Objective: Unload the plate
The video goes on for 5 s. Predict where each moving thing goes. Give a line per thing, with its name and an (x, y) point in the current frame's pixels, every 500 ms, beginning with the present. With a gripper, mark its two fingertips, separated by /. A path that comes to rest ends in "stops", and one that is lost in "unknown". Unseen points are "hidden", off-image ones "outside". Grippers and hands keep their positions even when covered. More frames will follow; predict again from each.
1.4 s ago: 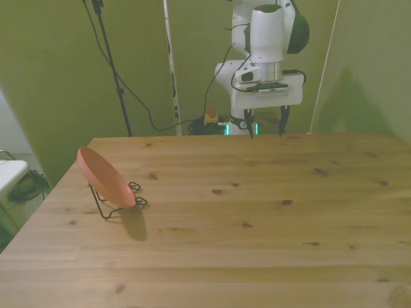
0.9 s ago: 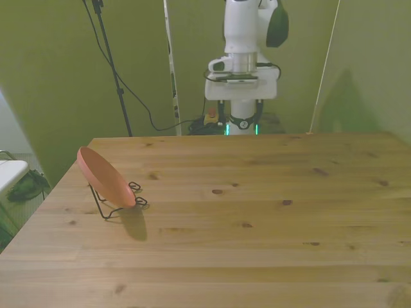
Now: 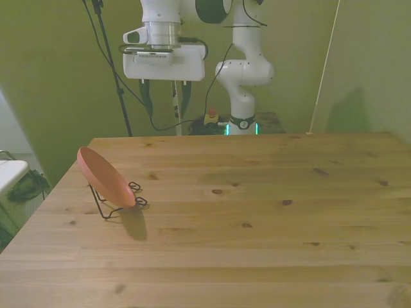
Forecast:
orange plate: (106, 178) (106, 178) (106, 178) (106, 178) (106, 178) (105, 179) (104, 181) (108, 176) (148, 158) (203, 180) (212, 186)
gripper: (151, 113)/(180, 115) (87, 112)/(118, 117) (56, 128)/(88, 137) (60, 143)/(93, 151) (66, 153)/(98, 160) (73, 156)/(92, 159) (79, 158)/(86, 160) (78, 154)/(78, 154) (126, 132)/(126, 132) (188, 167)/(188, 167) (183, 177)/(183, 177)

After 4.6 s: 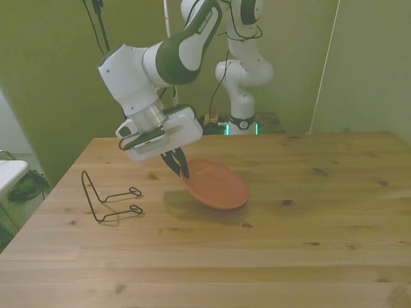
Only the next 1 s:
gripper: (187, 174)/(187, 174) (182, 178)/(182, 178) (178, 173)/(181, 172)

